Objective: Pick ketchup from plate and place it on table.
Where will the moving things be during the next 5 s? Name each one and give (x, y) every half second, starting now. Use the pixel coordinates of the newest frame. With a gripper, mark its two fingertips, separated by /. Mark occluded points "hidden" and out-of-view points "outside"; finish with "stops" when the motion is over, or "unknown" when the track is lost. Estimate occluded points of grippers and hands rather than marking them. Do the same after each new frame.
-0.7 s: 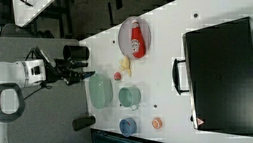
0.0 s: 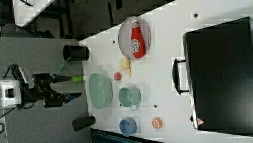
red ketchup bottle: (137, 40) (137, 40) (137, 40) (137, 40) (137, 40) (135, 39) (131, 38) (126, 36) (123, 43) (119, 56) (121, 67)
black robot gripper: (82, 94)/(73, 79) (105, 77)/(94, 67) (120, 66)/(111, 59) (130, 59)/(122, 53) (139, 52)/(134, 47) (142, 48)/(138, 43) (139, 46)/(134, 42) (135, 44)/(131, 40) (132, 53)/(127, 49) (128, 67)/(123, 63) (130, 79)/(125, 74)

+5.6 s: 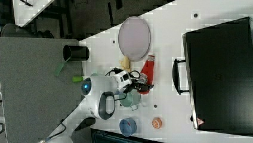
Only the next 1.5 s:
red ketchup bottle: (147, 75) (150, 76) (153, 77) (156, 78)
black robot gripper: (154, 86)/(149, 81) (134, 84)/(127, 77) (114, 81)/(104, 72) (96, 79)/(84, 68)

